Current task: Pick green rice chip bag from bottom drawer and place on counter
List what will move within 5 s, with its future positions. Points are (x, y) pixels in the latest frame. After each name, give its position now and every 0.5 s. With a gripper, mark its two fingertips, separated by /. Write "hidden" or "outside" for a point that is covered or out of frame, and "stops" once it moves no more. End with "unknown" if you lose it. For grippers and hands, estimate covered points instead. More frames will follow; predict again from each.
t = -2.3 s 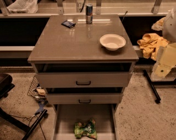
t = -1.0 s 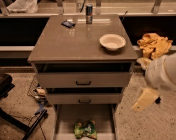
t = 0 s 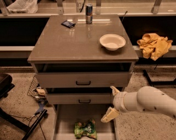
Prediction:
white robot gripper with yellow fingers: (111, 87)/(101, 121) (111, 84)/(99, 115) (111, 83)/(98, 113) (107, 90)/(97, 121) (106, 98)/(99, 129) (104, 106)/(100, 134) (102, 113)/(100, 139) (99, 113)/(97, 139) (90, 112)/(91, 138) (86, 115)/(88, 139) (84, 121)/(85, 139)

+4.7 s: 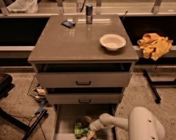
green rice chip bag: (86, 129) (84, 130) (83, 132) (83, 132) (84, 126) (86, 124) (88, 122) (90, 120) (90, 118) (91, 110) (91, 101)
white robot gripper with yellow fingers: (85, 116)/(87, 139) (84, 122)/(84, 139) (84, 124)/(84, 138) (83, 125)/(84, 137) (85, 120)/(84, 130) (86, 119)/(86, 128) (89, 117)/(88, 127) (91, 115)/(90, 126) (92, 113)/(90, 125) (92, 105)/(90, 117) (93, 96)/(90, 109)

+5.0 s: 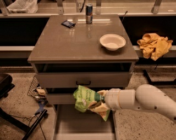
green rice chip bag: (91, 101) (83, 77) (70, 59) (64, 60) (66, 48) (67, 33) (67, 24) (63, 17) (61, 16) (63, 21) (66, 38)
white robot gripper with yellow fingers: (93, 96)/(90, 109) (85, 73)/(81, 86) (73, 55)/(68, 68) (68, 56)/(63, 69) (70, 45)/(64, 58) (71, 31)/(66, 44) (70, 22)/(67, 33) (67, 16)/(63, 26) (64, 14)/(61, 25) (65, 14)/(60, 26) (65, 11)/(58, 30)

